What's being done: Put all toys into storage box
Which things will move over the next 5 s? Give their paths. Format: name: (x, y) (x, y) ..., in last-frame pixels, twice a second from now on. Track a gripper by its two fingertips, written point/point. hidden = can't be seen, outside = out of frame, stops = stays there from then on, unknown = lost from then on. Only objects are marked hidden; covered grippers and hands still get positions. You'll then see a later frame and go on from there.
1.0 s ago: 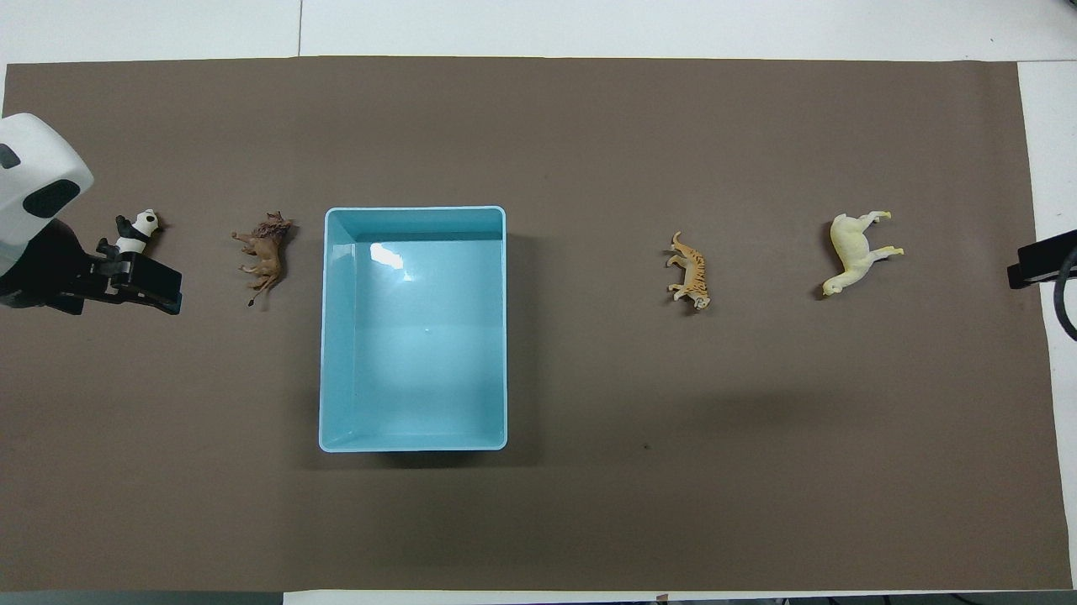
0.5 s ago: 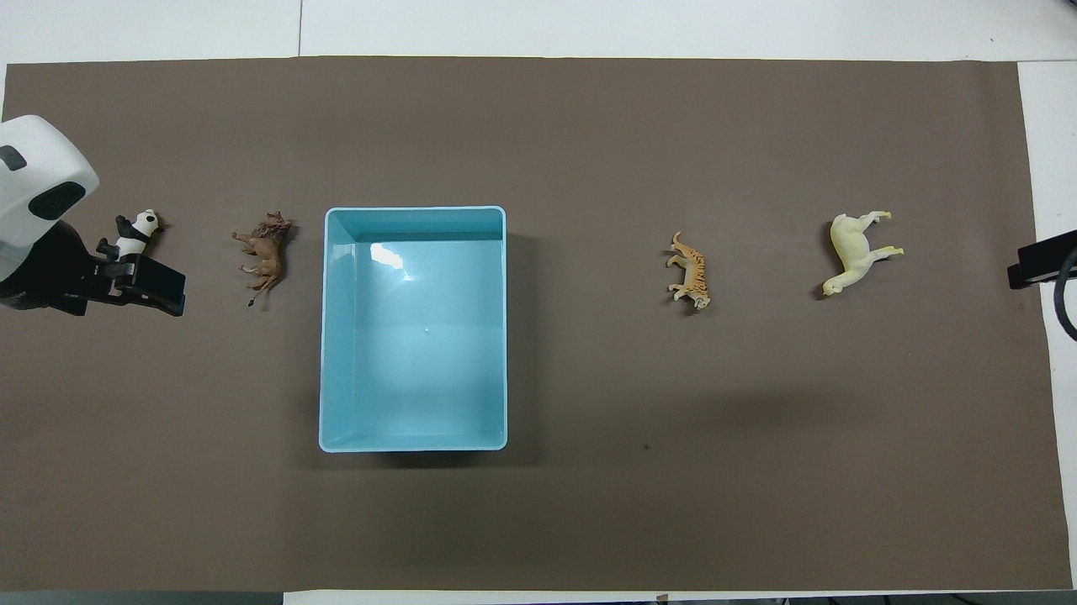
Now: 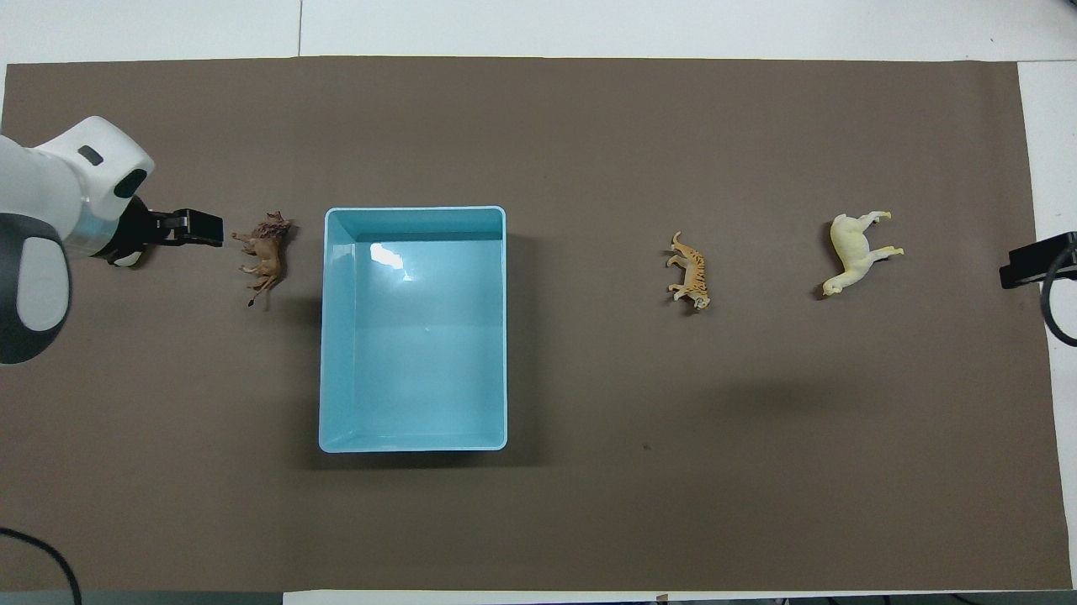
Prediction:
brown lion toy: (264, 255) (264, 255) (264, 255) (260, 252) (247, 240) hidden hidden (459, 341) hidden hidden hidden
cream horse toy: (857, 250) (857, 250) (857, 250) (857, 250) (855, 250) (853, 250) (812, 235) (751, 211) hidden (421, 326) (409, 340)
robot's left gripper: (209, 237)/(136, 242) (267, 252)/(207, 256) (287, 266)/(229, 268) (289, 275)/(251, 276) (240, 244)/(224, 245) (363, 271)/(350, 275) (433, 312)/(377, 324) (223, 231)/(152, 229) (136, 230)/(72, 213) (159, 241)/(100, 222) (171, 257)/(114, 239)
robot's right gripper: outside/(1010, 279) (987, 245)/(913, 249) (927, 244)/(863, 252) (886, 240)/(827, 251) (878, 240)/(821, 251) (856, 246)/(828, 251) (869, 237)/(843, 242) (763, 201)/(728, 207) (494, 272)/(460, 279) (426, 326)/(398, 333) (480, 308)/(411, 312)

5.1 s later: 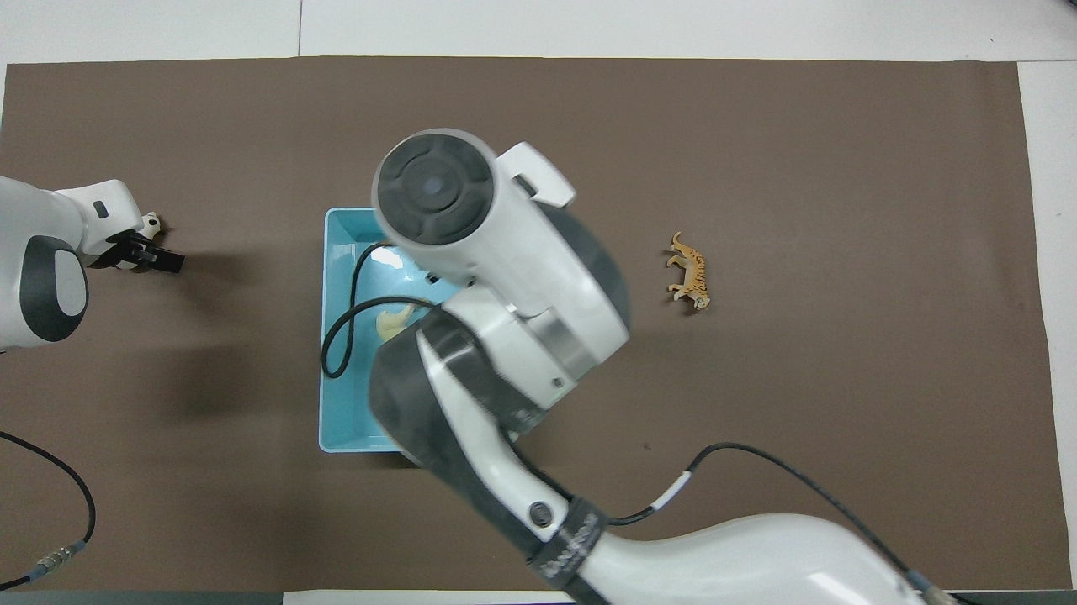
panda toy: (138, 239) (153, 241) (300, 249) (399, 309) (374, 294) (375, 292) (375, 292) hidden (377, 292) stops
orange tiger toy: (688, 272) hidden (688, 272) (689, 273) (692, 274) hidden hidden hidden hidden (449, 316) (449, 316)
robot's left gripper: (170, 257)/(117, 240) (152, 246)/(127, 240) (307, 238)/(278, 243) (413, 302)/(376, 312) (336, 271)/(263, 291) (208, 329)/(119, 333) (184, 312)/(96, 313) (183, 308)/(95, 309) (184, 308)/(96, 309) (174, 304)/(85, 305) (159, 304)/(69, 301)
robot's right gripper: (527, 272)/(453, 270) (705, 208)/(634, 208) (721, 248)/(661, 253) (721, 264)/(666, 271) (704, 267)/(671, 271) (638, 227)/(598, 226) (454, 269)/(412, 272) (445, 301)/(387, 303) (596, 181)/(518, 169) (867, 118)/(786, 123) (1017, 211)/(935, 210)

